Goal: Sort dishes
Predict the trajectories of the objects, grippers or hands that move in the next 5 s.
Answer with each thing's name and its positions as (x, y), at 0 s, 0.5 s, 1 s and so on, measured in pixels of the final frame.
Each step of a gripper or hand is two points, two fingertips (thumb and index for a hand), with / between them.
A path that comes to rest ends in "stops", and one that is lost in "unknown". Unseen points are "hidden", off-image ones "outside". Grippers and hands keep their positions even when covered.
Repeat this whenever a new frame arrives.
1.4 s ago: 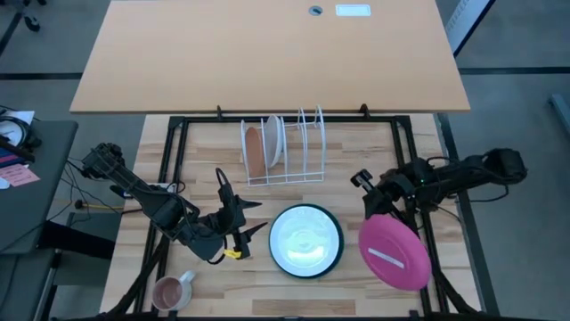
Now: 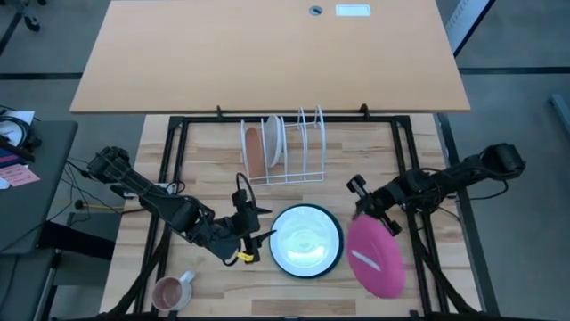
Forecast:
pink plate: (376, 256) (358, 229) (340, 201) (326, 179) (325, 177) (326, 187) (336, 237) (378, 259) (397, 268) (398, 267) (388, 261)
robot's right gripper: (354, 220)/(354, 220) (337, 173)/(337, 172) (350, 165)/(350, 164) (356, 165)/(357, 165) (356, 164)/(356, 164) (354, 166)/(354, 165) (348, 194)/(348, 193) (373, 212)/(373, 212) (380, 215)/(380, 215) stops

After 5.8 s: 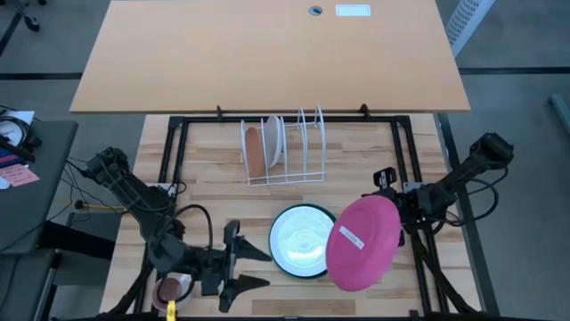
pink plate: (363, 243) (346, 230) (336, 224) (331, 218) (317, 183) (312, 154) (310, 147) (313, 146) (311, 145) (299, 148) (286, 153)
robot's left gripper: (272, 260)/(270, 282) (284, 260)/(282, 284) (281, 230)/(289, 255) (290, 235)/(295, 263) (284, 209)/(295, 232) (278, 161)/(293, 178) (284, 153)/(288, 158) (285, 150)/(285, 151) (284, 142)/(285, 142) (274, 130)/(274, 131) (267, 136)/(267, 137)
robot's right gripper: (364, 196)/(364, 196) (354, 186)/(354, 186) (347, 183)/(347, 182) (344, 177)/(344, 177) (341, 153)/(341, 153) (343, 134)/(343, 134) (343, 128)/(343, 128) (339, 131)/(340, 130) (336, 149)/(349, 138) (343, 185)/(356, 171) (355, 220)/(362, 202)

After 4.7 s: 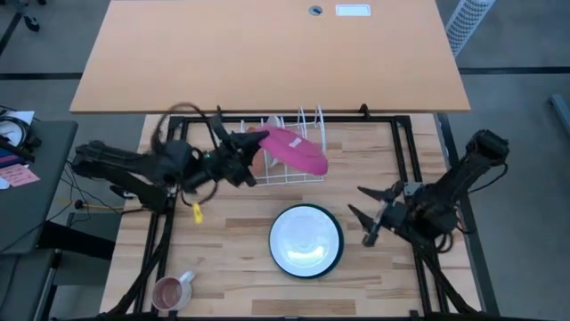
pink plate: (292, 150) (282, 155) (274, 146) (267, 137) (263, 131) (265, 128) (260, 119) (262, 126) (265, 133) (268, 140) (270, 144)
human hand: outside outside outside outside outside (178, 314)/(193, 315) (167, 309)/(185, 309) (180, 305)/(199, 307) (195, 299)/(213, 302) (212, 292)/(228, 295) (218, 291)/(235, 292)
robot's left gripper: (270, 133)/(270, 133) (267, 130)/(267, 131) (264, 124)/(263, 125) (262, 123)/(262, 124) (255, 119)/(255, 119) (263, 117)/(263, 117) (259, 111)/(259, 111) (262, 116)/(262, 116) (266, 121)/(266, 121) (272, 128)/(272, 128) (274, 131)/(274, 132)
robot's right gripper: (348, 202)/(358, 185) (354, 223)/(361, 205) (349, 215)/(357, 198) (348, 220)/(356, 202) (338, 184)/(350, 169) (329, 155)/(342, 142) (330, 139)/(344, 127) (329, 139)/(342, 127) (327, 146)/(340, 133) stops

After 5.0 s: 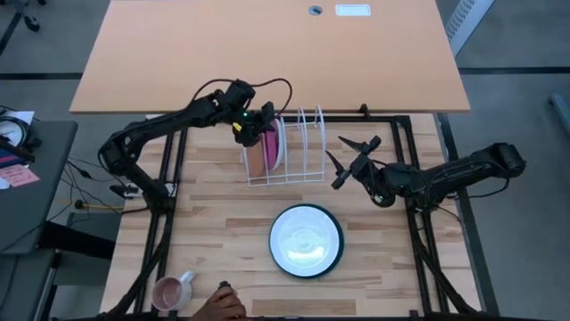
human hand: (218, 291)/(235, 292) (215, 292)/(232, 292) (210, 294)/(227, 293) (204, 297)/(220, 296) (197, 300)/(213, 300) (203, 298)/(218, 298) (211, 295)/(227, 295) outside outside outside outside
robot's left gripper: (274, 131)/(274, 132) (280, 126)/(275, 131) (280, 117)/(272, 126) (278, 117)/(270, 127) (273, 117)/(267, 126) (273, 124)/(272, 126) (276, 129)/(276, 129) (281, 127)/(281, 127) (277, 143)/(277, 143) (252, 184)/(252, 184) (254, 208)/(254, 208)
robot's right gripper: (326, 150)/(338, 137) (326, 150)/(338, 137) (326, 150)/(338, 137) (326, 151)/(338, 138) (326, 152)/(338, 139) (326, 152)/(338, 139) (326, 152)/(337, 139) (326, 153)/(337, 139) (327, 148)/(339, 134) (324, 154)/(336, 143) (328, 191)/(334, 175)

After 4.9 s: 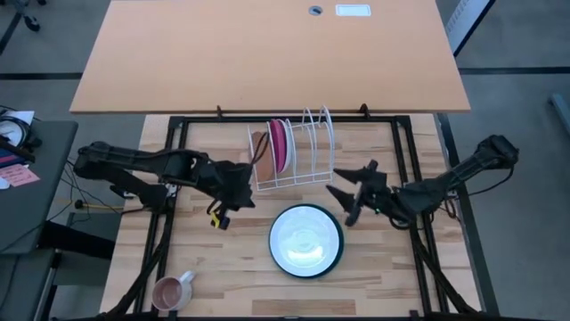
brown plate: (263, 157) (263, 157) (263, 157) (263, 157) (262, 155) (260, 153) (258, 151) (255, 149) stops
robot's left gripper: (254, 205)/(254, 205) (260, 201)/(260, 201) (254, 166)/(254, 166) (251, 156)/(251, 156) (247, 152)/(254, 160) (244, 147)/(255, 158) (236, 140)/(248, 151) (234, 139)/(246, 150) (218, 136)/(230, 147) (205, 134)/(217, 142) (218, 152)/(223, 156)
robot's right gripper: (326, 183)/(334, 168) (330, 202)/(336, 184) (328, 195)/(335, 177) stops

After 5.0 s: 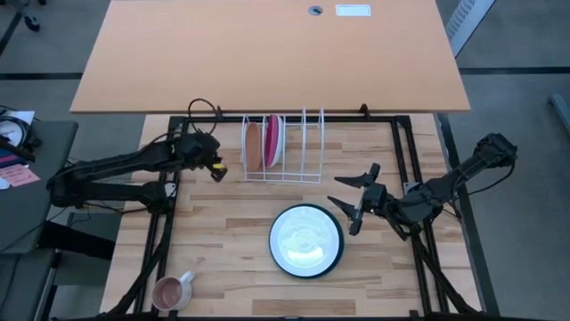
robot's left gripper: (218, 152)/(223, 156) (221, 177)/(221, 177) (215, 184)/(215, 184) (213, 181)/(213, 181) (217, 182)/(217, 182) stops
robot's right gripper: (327, 196)/(334, 178) (324, 202)/(330, 187) (323, 219)/(331, 209) (326, 243)/(335, 236) (332, 248)/(342, 241) (331, 246)/(342, 239) (328, 248)/(338, 241) (327, 247)/(338, 240) (324, 240)/(334, 233) (327, 237)/(333, 232) (325, 235)/(330, 231)

